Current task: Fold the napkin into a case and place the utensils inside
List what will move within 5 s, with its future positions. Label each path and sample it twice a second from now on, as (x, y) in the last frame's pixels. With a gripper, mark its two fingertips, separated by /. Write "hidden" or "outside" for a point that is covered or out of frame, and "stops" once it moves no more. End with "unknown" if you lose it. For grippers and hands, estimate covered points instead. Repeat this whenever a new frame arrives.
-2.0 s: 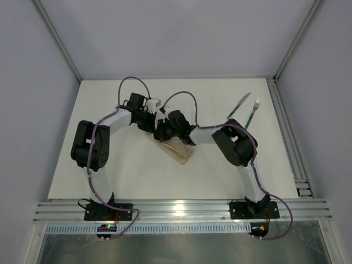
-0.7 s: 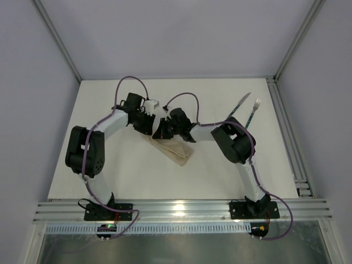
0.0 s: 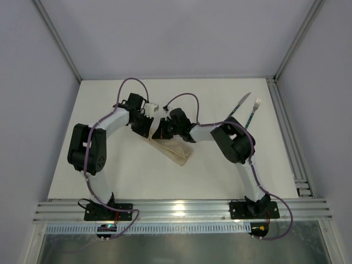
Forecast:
beige cloth napkin: (171, 145) (169, 145) (166, 145) (164, 146) (164, 146) (163, 147) (162, 145) (161, 144) stops
robot's right gripper: (152, 138)/(152, 138) (150, 138)/(150, 138) (148, 136)/(148, 136) (147, 136)/(147, 136) (147, 136)/(147, 136) (146, 136)/(146, 136) (144, 135)/(144, 135) (143, 134)/(143, 134) stops

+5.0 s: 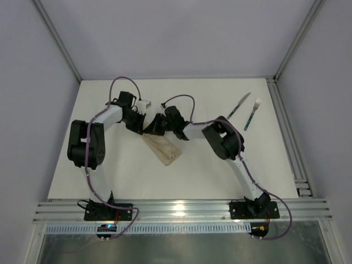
beige cloth napkin: (160, 144) (159, 143) (158, 143) (158, 143) (158, 143) (158, 143) (158, 143) (158, 143) (158, 143) (159, 149) (161, 155)
robot's left gripper: (143, 134)/(143, 134) (139, 128)/(141, 129) (140, 128)/(142, 129) (139, 131)/(141, 132) (141, 133)/(141, 133) (142, 132)/(142, 132) (142, 132)/(142, 132) (142, 133)/(142, 133) (142, 132)/(142, 132) (148, 133)/(148, 133) (154, 138)/(154, 138)
robot's right gripper: (144, 132)/(144, 132) (143, 132)/(143, 132) (143, 132)/(143, 132) (143, 132)/(143, 132) (141, 132)/(141, 132) (140, 132)/(140, 132) (142, 132)/(142, 132) (144, 126)/(145, 126) (151, 126)/(155, 127) (159, 136)/(159, 136) (166, 141)/(171, 141)

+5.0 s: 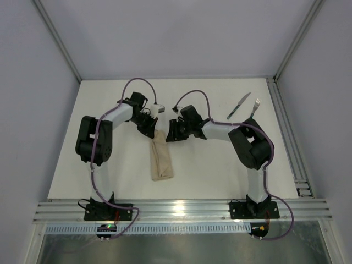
robot's left gripper: (154, 138)/(154, 138) (154, 138)/(154, 138) (152, 137)/(154, 139) (147, 133)/(150, 136) (151, 139)/(151, 139) (153, 138)/(153, 138) (153, 138)/(153, 138) stops
robot's right gripper: (167, 141)/(171, 140) (161, 136)/(162, 135) (155, 137)/(155, 137) (154, 137)/(155, 137) (154, 136)/(156, 136) (154, 136)/(155, 136) (153, 135)/(153, 135) (151, 133)/(151, 133) (153, 132)/(153, 133) (157, 133)/(158, 133) (154, 138)/(154, 138)

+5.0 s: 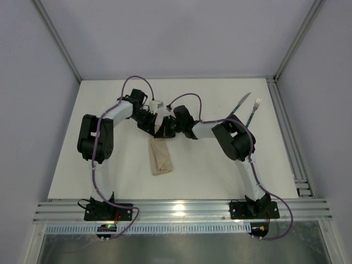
beige cloth napkin: (160, 151) (160, 151) (159, 151) (159, 151) (159, 151) (158, 150) (157, 149) (155, 148) stops
robot's left gripper: (155, 135)/(155, 135) (154, 135)/(154, 135) (155, 135)/(155, 135) (155, 135)/(155, 135) (154, 135)/(154, 135) (152, 133)/(155, 134) (145, 136)/(149, 138) (144, 142)/(152, 145) (147, 145)/(152, 146) (150, 145)/(150, 145) (150, 146)/(150, 146)
robot's right gripper: (154, 137)/(154, 137) (154, 137)/(154, 137) (165, 135)/(170, 135) (164, 144)/(169, 143) (162, 143)/(163, 143) (162, 142)/(162, 142) (161, 140)/(161, 140) (159, 140)/(159, 140) (159, 139)/(159, 139) (157, 139)/(161, 139) (156, 138)/(160, 138)

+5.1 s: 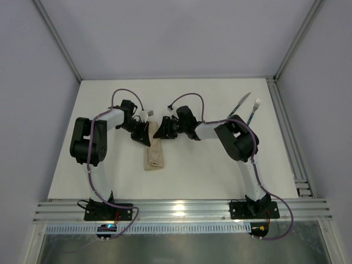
beige cloth napkin: (153, 146) (154, 146) (157, 146) (167, 147) (185, 147) (206, 143) (211, 141) (202, 142) (197, 144) (192, 145) (190, 147)
robot's left gripper: (150, 146)/(150, 146) (150, 146)/(150, 146) (146, 145)/(149, 146) (138, 137)/(141, 138) (134, 135)/(137, 136) (130, 131)/(134, 132) (127, 130)/(130, 131) (124, 129)/(128, 130) (124, 128)/(128, 129) (132, 120)/(136, 122) (171, 124)/(176, 127)
robot's right gripper: (154, 138)/(158, 138) (155, 139)/(156, 139) (159, 139)/(159, 139) (169, 139)/(169, 139) (187, 136)/(188, 136) (205, 130)/(206, 129) (214, 128)/(214, 128) (188, 144)/(188, 143) (175, 149)/(179, 142) (168, 151)/(174, 144) (201, 160)/(201, 160)

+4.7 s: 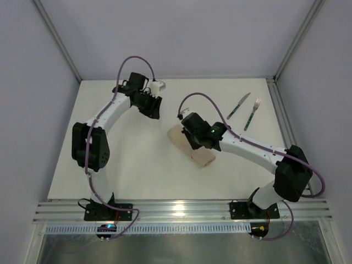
green-handled fork: (252, 114) (252, 114) (252, 114) (252, 114) (252, 114) (252, 119) (241, 121) (191, 115) (176, 114) stops
robot's left gripper: (155, 115)/(159, 118) (175, 132)/(178, 134) (172, 136)/(175, 138) (171, 126)/(177, 131) (157, 118)/(164, 123) (155, 121)/(161, 125) (156, 123)/(162, 127) (166, 122)/(171, 127) (167, 125)/(171, 129) (167, 122)/(172, 126) (170, 127)/(171, 128)
robot's right gripper: (193, 143)/(193, 142) (200, 165)/(200, 165) (197, 154)/(201, 153) (225, 102)/(243, 107) (250, 111)/(260, 117) (249, 112)/(254, 115) (248, 121)/(248, 122) (188, 112)/(188, 112) (177, 114)/(177, 114) (176, 113)/(176, 113) (174, 112)/(174, 112)

